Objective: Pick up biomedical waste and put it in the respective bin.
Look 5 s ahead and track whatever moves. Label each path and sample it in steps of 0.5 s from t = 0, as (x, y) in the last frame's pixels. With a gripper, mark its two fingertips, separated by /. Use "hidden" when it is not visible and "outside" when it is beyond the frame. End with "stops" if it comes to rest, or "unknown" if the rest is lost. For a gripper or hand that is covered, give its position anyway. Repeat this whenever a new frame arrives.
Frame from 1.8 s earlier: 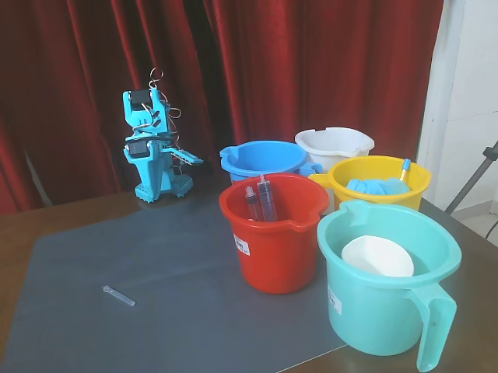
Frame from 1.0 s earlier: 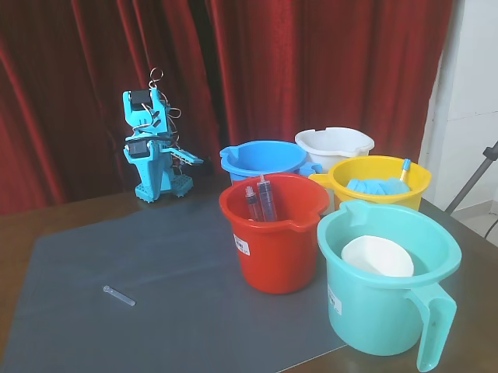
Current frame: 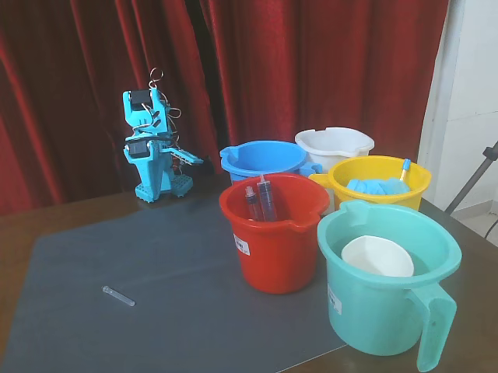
gripper: (158, 200)/(158, 200) (158, 200)/(158, 200) (151, 197)/(151, 197) (118, 181)/(118, 181) (119, 263)/(119, 263) (107, 273)/(107, 273) (107, 277)/(84, 289) (127, 295)/(97, 316) (133, 286)/(106, 308) (131, 290)/(102, 312) (133, 295)/(110, 314)

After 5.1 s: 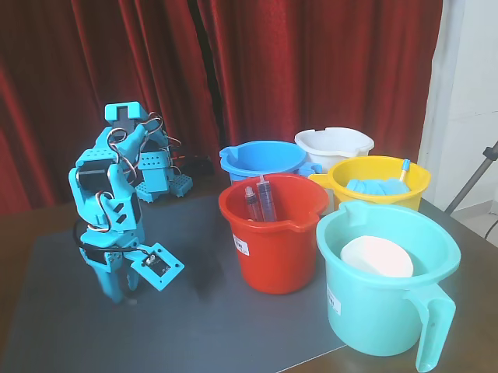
clear capped needle: (121, 294) (123, 288) (114, 261) (156, 196) (260, 105) (333, 91) (338, 102) (330, 102) (334, 97) hidden hidden
gripper: (133, 295)/(120, 306) (131, 299)/(129, 300) (114, 273)/(112, 274) (155, 205)/(152, 206) (271, 103)/(269, 103) (345, 75)/(344, 76) (348, 106)/(348, 107) (336, 98)/(336, 98) (340, 93)/(340, 93) (342, 94)/(338, 99) (272, 21)/(272, 21)

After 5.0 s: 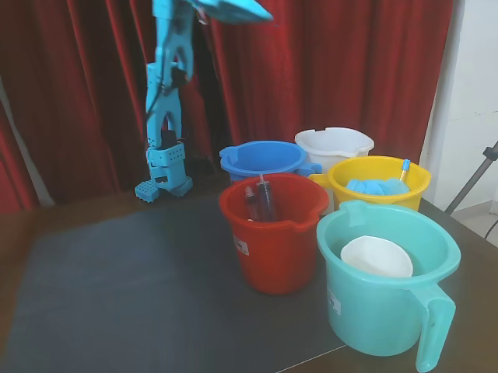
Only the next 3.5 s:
gripper: (272, 21)/(272, 21) (141, 31)/(141, 31) (139, 127)/(139, 127) (151, 191)/(151, 191) (137, 203)/(137, 203) stops

